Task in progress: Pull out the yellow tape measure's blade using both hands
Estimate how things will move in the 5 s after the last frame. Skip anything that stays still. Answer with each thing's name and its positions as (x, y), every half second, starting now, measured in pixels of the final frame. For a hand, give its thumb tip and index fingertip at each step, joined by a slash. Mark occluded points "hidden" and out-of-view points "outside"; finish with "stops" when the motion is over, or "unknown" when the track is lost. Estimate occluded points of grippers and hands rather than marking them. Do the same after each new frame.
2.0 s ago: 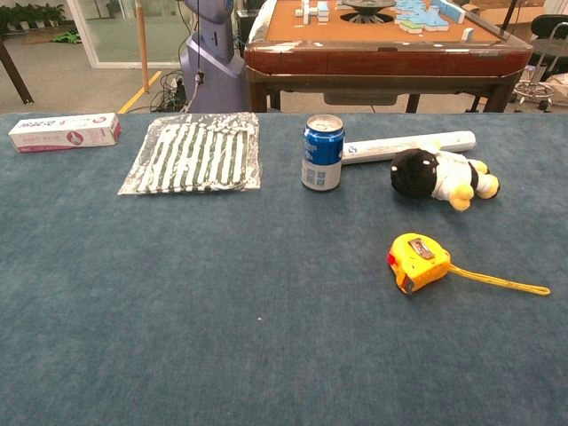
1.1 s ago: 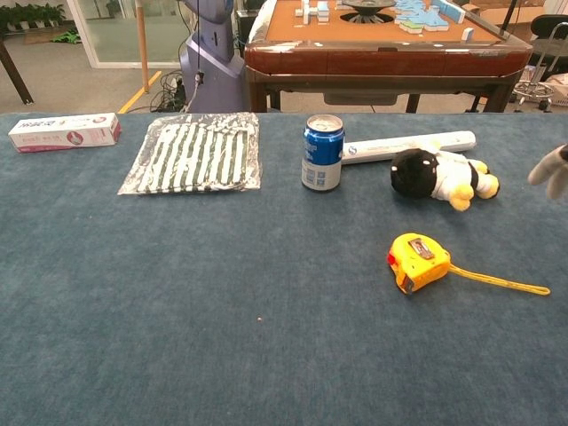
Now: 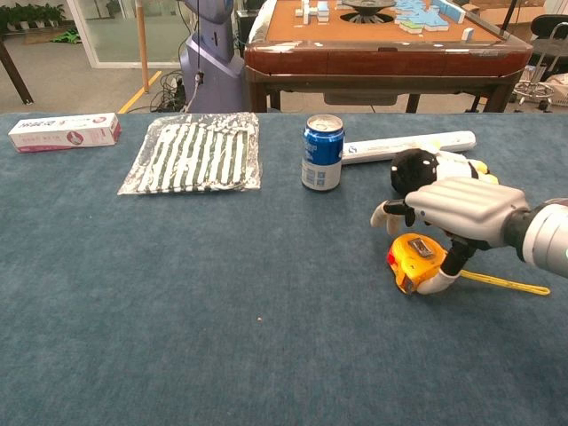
yellow tape measure: (419, 263) (405, 255) (404, 255) (403, 254) (400, 251) (396, 249) (387, 241) (351, 204) (286, 170) (216, 162) (175, 158)
left robot hand: outside outside outside outside outside outside outside outside outside (38, 152)/(48, 77) (55, 158)/(67, 85)
right robot hand: (420, 289)/(375, 224) (386, 271)/(351, 205) (419, 278)/(386, 213) (421, 280)/(394, 228) (414, 280)/(388, 227) (403, 275)/(380, 229) (393, 266)/(370, 220) (359, 230)/(336, 182) (292, 195)/(275, 147) (224, 188)/(216, 137) (183, 186)/(181, 133)

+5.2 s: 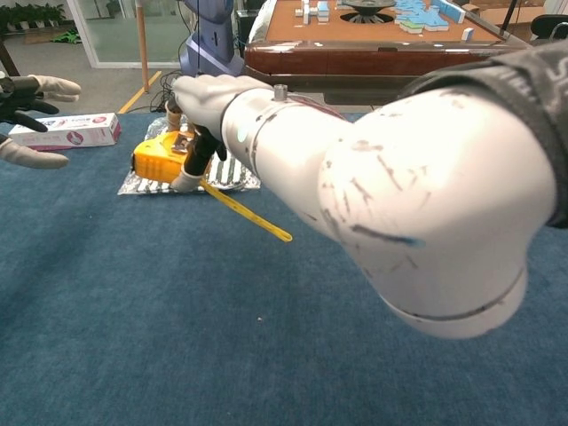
yellow tape measure: (167, 158) (166, 161) (166, 163) (167, 166) (165, 168) (163, 170) (162, 170) (165, 170) (170, 170) stops
left robot hand: (67, 162)/(79, 90) (93, 171)/(108, 100) (116, 175)/(130, 103) (129, 177)/(141, 105) (135, 177)/(145, 106) (136, 176)/(143, 106) (136, 173)/(141, 105) (124, 170)/(127, 103) (107, 166)/(111, 106) (96, 163)/(104, 119) (92, 161)/(102, 135)
right robot hand: (173, 186)/(174, 133) (172, 189)/(174, 136) (172, 190)/(174, 138) (172, 193)/(174, 141) (170, 195)/(171, 144) (167, 196)/(170, 145) (165, 196)/(168, 146) (169, 196)/(171, 146) (174, 196)/(175, 146) stops

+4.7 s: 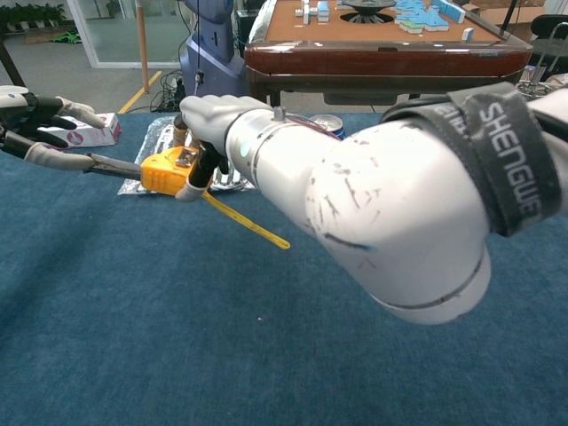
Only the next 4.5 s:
yellow tape measure: (174, 171) (174, 169) (176, 168) (177, 168) (187, 172) (208, 177) (248, 179) (301, 173) (363, 177) (399, 185)
left robot hand: (93, 162)/(103, 125) (91, 161)/(101, 141) (91, 157)/(98, 149) (91, 156)/(96, 150) (77, 149)/(82, 143) (59, 143)/(64, 138) (38, 140)/(43, 134) (22, 136)/(27, 129) (18, 137)/(23, 130) (31, 147)/(35, 141)
right robot hand: (177, 197)/(178, 147) (177, 194)/(179, 145) (178, 193)/(180, 144) (179, 193)/(182, 144) (190, 196)/(190, 148) (211, 201)/(209, 153) (252, 204)/(246, 155) (305, 198)/(293, 149) (368, 202)/(350, 152) (405, 212)/(382, 160)

